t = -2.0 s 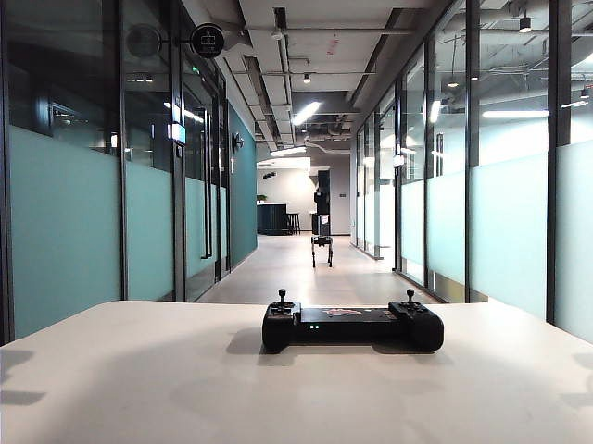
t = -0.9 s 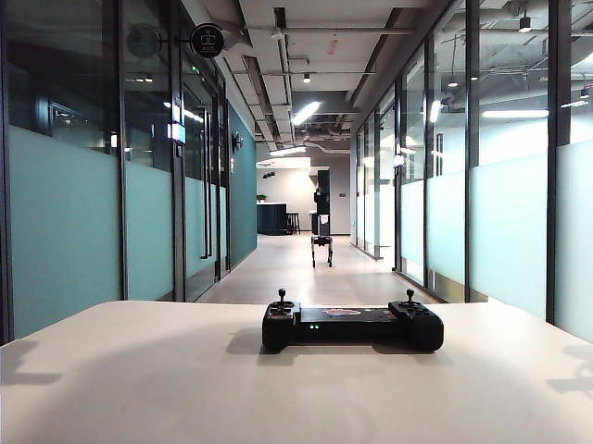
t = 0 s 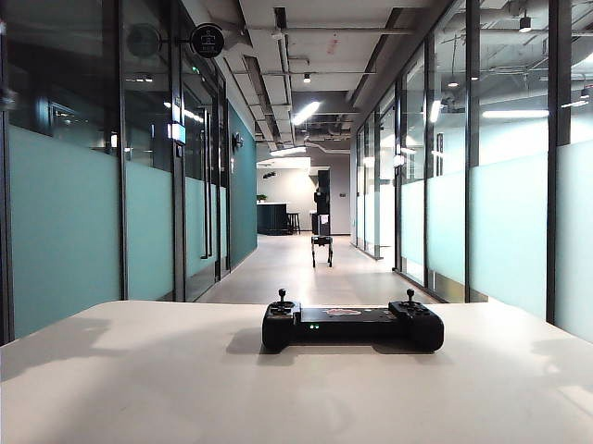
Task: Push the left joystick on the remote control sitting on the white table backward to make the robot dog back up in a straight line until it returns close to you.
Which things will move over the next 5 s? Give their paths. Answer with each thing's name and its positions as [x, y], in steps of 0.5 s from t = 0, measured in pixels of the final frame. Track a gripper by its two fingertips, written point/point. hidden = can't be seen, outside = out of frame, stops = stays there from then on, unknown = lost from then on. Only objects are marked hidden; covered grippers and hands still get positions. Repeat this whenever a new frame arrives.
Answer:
robot's left gripper: [12, 100]/[12, 100] [102, 135]/[102, 135] [147, 158]/[147, 158] [159, 173]/[159, 173] [165, 175]/[165, 175] [195, 208]/[195, 208] [209, 208]/[209, 208] stops
robot's right gripper: outside outside [588, 167]/[588, 167] [557, 196]/[558, 196] [519, 223]/[520, 223] [461, 256]/[462, 256] [420, 298]/[456, 299] [405, 303]/[448, 303] [398, 320]/[440, 319] [393, 325]/[434, 324] [393, 330]/[429, 330]

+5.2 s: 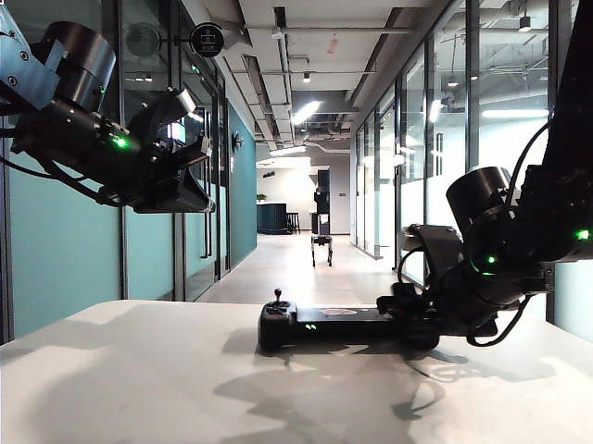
black remote control: [348, 327] [336, 330] [336, 329] [342, 327] stops
robot's left gripper: [212, 208]/[212, 208] [217, 214]/[217, 214] [240, 257]/[240, 257] [259, 271]/[259, 271] [273, 294]/[273, 294] [259, 287]/[259, 287] [277, 283]/[277, 283] [284, 294]/[284, 294] stops

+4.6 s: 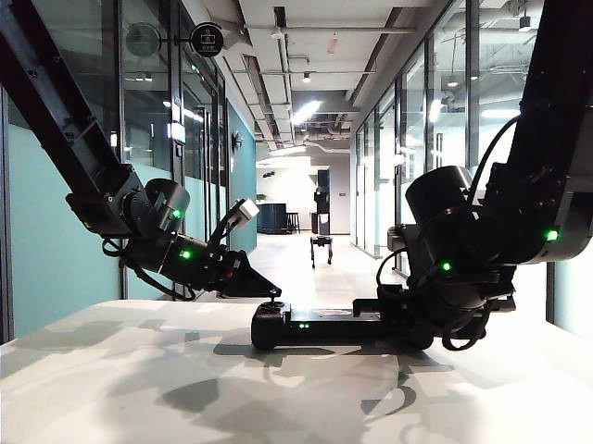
black robot dog: [322, 249] [322, 250] [323, 252] [324, 254] [325, 258] [328, 261] [330, 265] [333, 270] [338, 275] [343, 282] [349, 291]

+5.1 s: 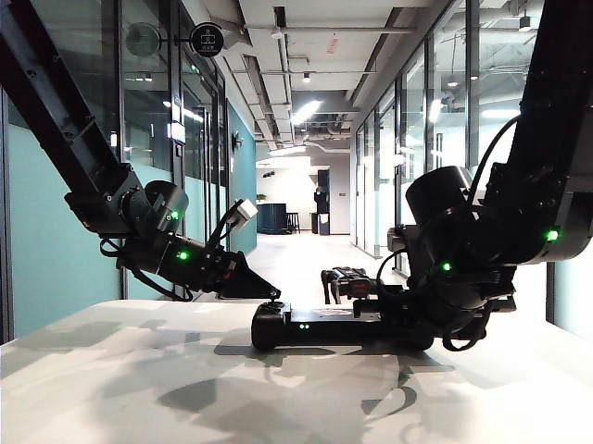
black robot dog: [351, 293] [359, 301] [367, 309] stops
robot's left gripper: [281, 295]/[281, 295] [281, 295]/[281, 295] [265, 294]/[265, 294] [242, 225]/[242, 225] [235, 197]/[235, 197] [217, 160]/[217, 160] [207, 115]/[207, 115] [170, 103]/[170, 103] [117, 119]/[117, 119] [50, 206]/[50, 206] [41, 230]/[41, 230]
robot's right gripper: [395, 332]/[425, 332] [395, 332]/[425, 332] [395, 332]/[425, 332] [394, 332]/[427, 332] [387, 324]/[432, 322] [398, 299]/[445, 297] [447, 269]/[448, 269] [454, 240]/[455, 240] [473, 223]/[474, 223] [472, 216]/[473, 216] [467, 215]/[468, 215]

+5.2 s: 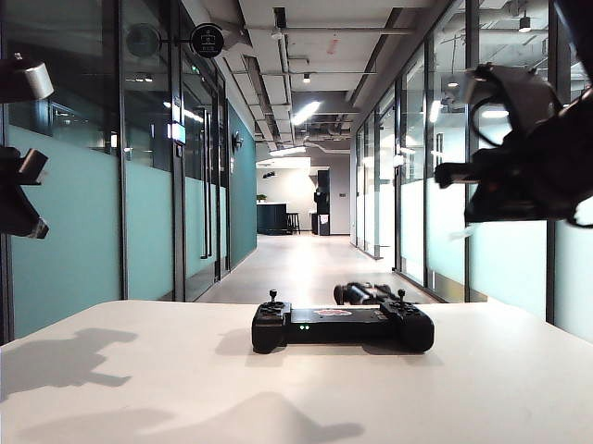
robot's left gripper: [41, 229]/[41, 229] [41, 230]/[41, 230] [41, 229]/[41, 229] [41, 230]/[41, 230] [41, 229]/[41, 229] [41, 229]/[41, 229] [41, 230]/[41, 230] [41, 230]/[41, 230] [16, 143]/[16, 143] outside outside
robot's right gripper: [467, 216]/[468, 216] [496, 205]/[497, 205] [534, 178]/[535, 178] [589, 171]/[590, 171] outside outside outside outside outside stops

